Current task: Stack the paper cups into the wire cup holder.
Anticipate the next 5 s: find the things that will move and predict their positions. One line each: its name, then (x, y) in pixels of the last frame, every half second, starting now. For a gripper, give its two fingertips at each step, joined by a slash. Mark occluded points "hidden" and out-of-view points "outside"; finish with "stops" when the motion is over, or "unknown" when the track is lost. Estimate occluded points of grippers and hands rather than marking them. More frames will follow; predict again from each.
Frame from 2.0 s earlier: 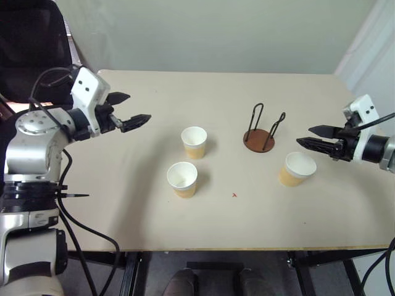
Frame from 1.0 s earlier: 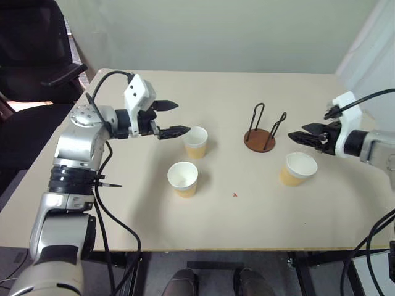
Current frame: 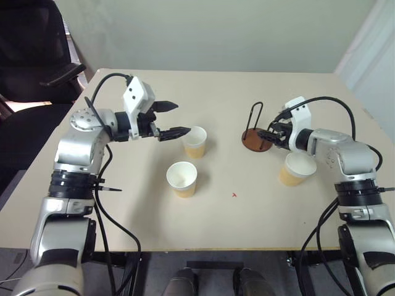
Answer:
wire cup holder with wooden base: (260, 129) (260, 128) (240, 139) (239, 177) (238, 187) stops
paper cup: (183, 179) (183, 179) (183, 179) (183, 179) (183, 179) (183, 179) (178, 179) (171, 175) (194, 150) (234, 137) (240, 164)
left gripper: (179, 106)/(191, 129) (175, 109)/(188, 132) (180, 124)/(184, 151) (187, 137)/(186, 166) (190, 150)/(187, 180) (183, 166)/(173, 197) (175, 180)/(174, 202) (163, 178)/(173, 192) (184, 152)/(195, 171) (229, 136)/(231, 158) (247, 156)/(231, 177)
right gripper: (269, 125)/(257, 133) (265, 125)/(270, 134) (251, 131)/(250, 135) (256, 169)/(254, 177) (270, 182)/(265, 201) (276, 166)/(271, 190) (272, 157)/(268, 183) (273, 159)/(270, 185) (277, 162)/(274, 189) (284, 161)/(280, 188) (296, 161)/(290, 188)

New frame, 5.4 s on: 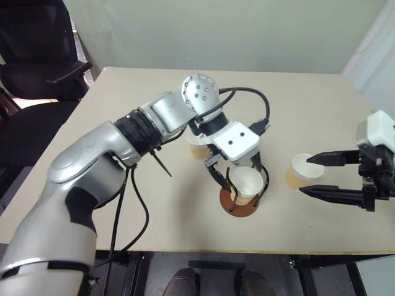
paper cup: (297, 169) (297, 169) (300, 170) (305, 159) (286, 159) (261, 162) (246, 174) (243, 181) stops
left gripper: (261, 172)/(231, 192) (237, 130)/(220, 161) (210, 123)/(202, 155) (197, 128)/(192, 159) (193, 131)/(188, 163) (190, 134)/(185, 165) (184, 136)/(179, 166) (185, 129)/(179, 157) (195, 130)/(187, 156) (199, 142)/(195, 153) (195, 142)/(197, 149)
right gripper: (306, 160)/(299, 189) (308, 157)/(301, 182) (300, 169)/(296, 182) (307, 163)/(301, 170) (291, 164)/(285, 172) (266, 169)/(264, 177) (254, 146)/(255, 165) (262, 128)/(260, 154) (272, 131)/(267, 156) (277, 134)/(270, 159) (286, 132)/(278, 155)

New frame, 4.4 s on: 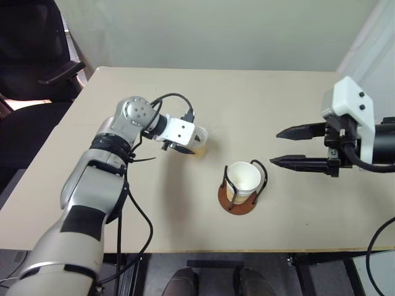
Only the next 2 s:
paper cup: (194, 142) (194, 142) (215, 127) (243, 146) (248, 161)
left gripper: (201, 141)/(196, 154) (191, 146)/(193, 152) (210, 126)/(213, 136) (236, 141)/(238, 154) (241, 160)/(240, 170)
right gripper: (276, 136)/(269, 160) (281, 128)/(273, 152) (305, 146)/(297, 168) (314, 155)/(308, 182) (312, 155)/(306, 182)

